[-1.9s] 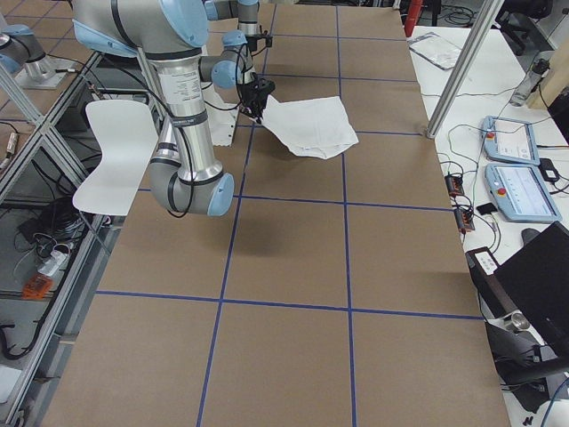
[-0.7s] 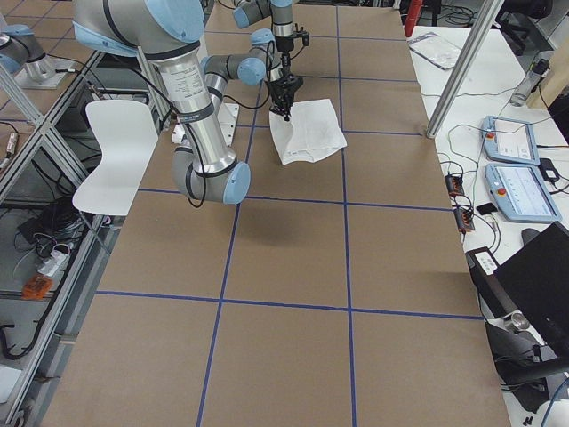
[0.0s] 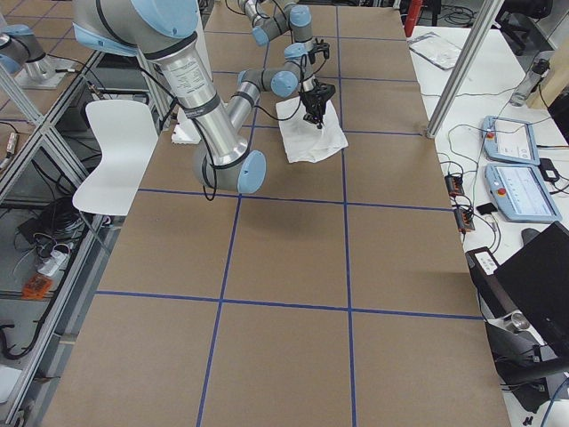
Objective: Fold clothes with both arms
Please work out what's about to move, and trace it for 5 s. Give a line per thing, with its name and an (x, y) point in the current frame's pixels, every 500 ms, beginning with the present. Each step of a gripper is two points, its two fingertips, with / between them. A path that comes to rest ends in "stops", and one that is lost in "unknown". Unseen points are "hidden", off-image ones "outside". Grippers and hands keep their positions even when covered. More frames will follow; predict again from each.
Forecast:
robot's left gripper: (311, 89)/(311, 90) (317, 92)/(317, 93) (320, 94)/(320, 97) (319, 86)/(318, 96) (318, 87)/(316, 97) (317, 86)/(314, 96) (315, 82)/(311, 92) (314, 82)/(311, 92) (316, 87)/(313, 98) (326, 86)/(325, 95) (334, 94)/(333, 101)
robot's right gripper: (321, 128)/(320, 129) (332, 131)/(330, 132) (336, 131)/(333, 135) (335, 123)/(326, 136) (320, 128)/(313, 142) (318, 127)/(315, 140) (343, 132)/(340, 143) (372, 129)/(370, 140) (371, 124)/(370, 138) (367, 127)/(367, 141) (366, 128)/(366, 142)

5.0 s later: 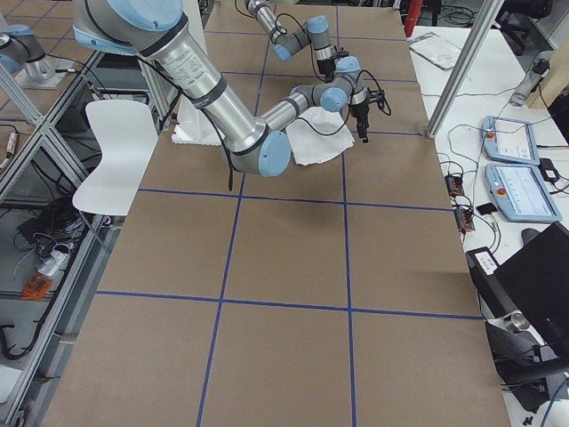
robot's left gripper: (334, 93)/(333, 101) (335, 99)/(333, 104) (333, 102)/(330, 106) (331, 102)/(329, 106) (328, 105)/(328, 105) (327, 105)/(327, 105) (334, 100)/(334, 100) (338, 99)/(337, 99) (339, 92)/(338, 97) (340, 72)/(335, 79) (342, 36)/(335, 44)
robot's right gripper: (366, 128)/(366, 142) (365, 129)/(365, 143) (365, 130)/(364, 144) (365, 130)/(364, 144) (365, 130)/(364, 144) (365, 130)/(364, 144) (364, 129)/(364, 143) (363, 130)/(362, 144) (360, 127)/(359, 141) (346, 121)/(345, 135) (351, 141)/(356, 157)

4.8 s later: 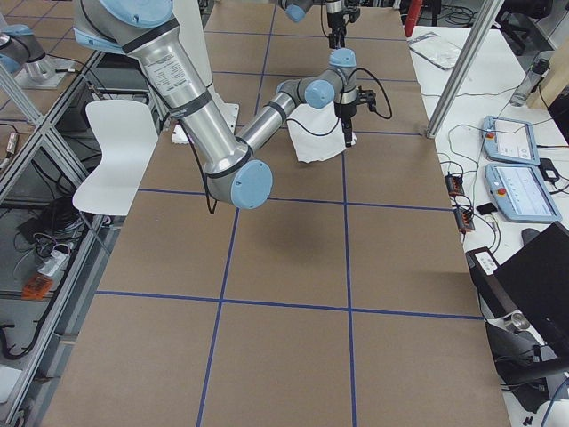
robot's left gripper: (342, 48)/(336, 56) (339, 16)/(331, 24) outside/(322, 7) outside outside stops
robot's right gripper: (346, 132)/(348, 147) (356, 175)/(367, 194) (343, 232)/(355, 257) (325, 259)/(333, 287) (316, 266)/(322, 295) (307, 272)/(312, 301) (306, 272)/(310, 302) (300, 270)/(304, 300) stops

